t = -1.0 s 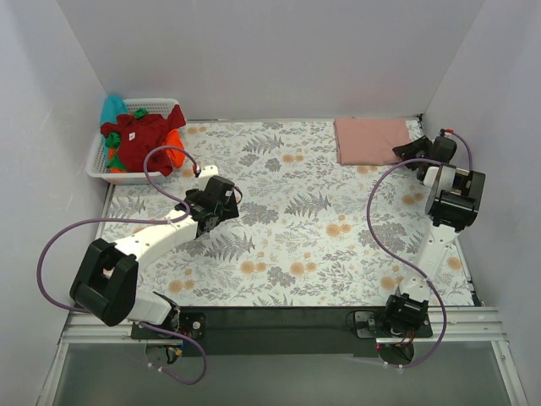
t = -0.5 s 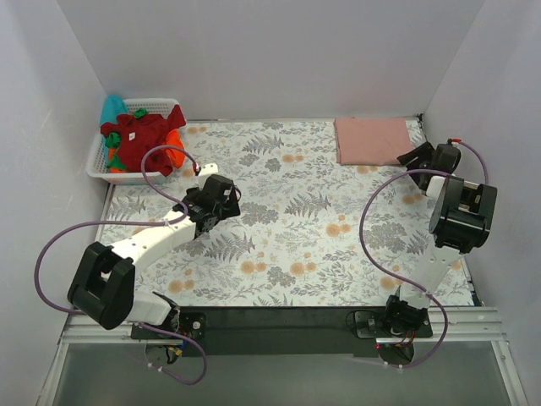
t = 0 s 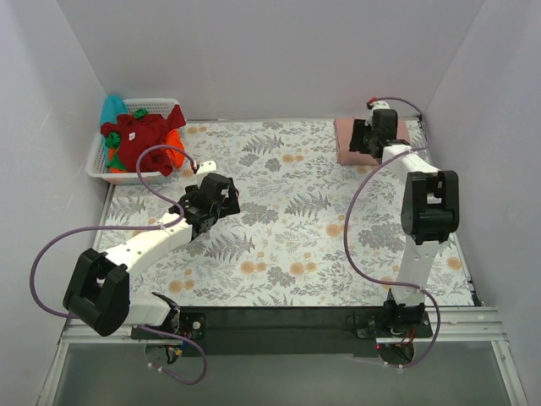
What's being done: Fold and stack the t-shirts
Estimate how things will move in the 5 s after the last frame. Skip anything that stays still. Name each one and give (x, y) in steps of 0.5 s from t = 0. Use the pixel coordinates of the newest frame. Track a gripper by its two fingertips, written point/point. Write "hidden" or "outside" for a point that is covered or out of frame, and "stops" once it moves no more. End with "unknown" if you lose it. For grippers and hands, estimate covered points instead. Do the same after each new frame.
folded pink t-shirt: (373, 141) (375, 140) (382, 138) (388, 134) (393, 132) stops
robot's left gripper: (208, 207)/(233, 202) (209, 208)/(233, 203) (209, 210)/(233, 206) (209, 212)/(233, 208) (209, 212)/(233, 208) (209, 212)/(233, 208) (208, 210)/(232, 205) (187, 194)/(216, 183) (147, 207)/(175, 188) (142, 228)/(167, 210) (145, 225)/(170, 209)
robot's right gripper: (352, 145)/(367, 146) (338, 155)/(350, 152) (356, 150)/(356, 150) (369, 143)/(369, 143) (369, 145)/(369, 145) (371, 146)/(371, 146) (361, 145)/(368, 142) (368, 117)/(396, 114) (408, 184)/(446, 187) (393, 204)/(428, 205) (392, 206)/(426, 207)

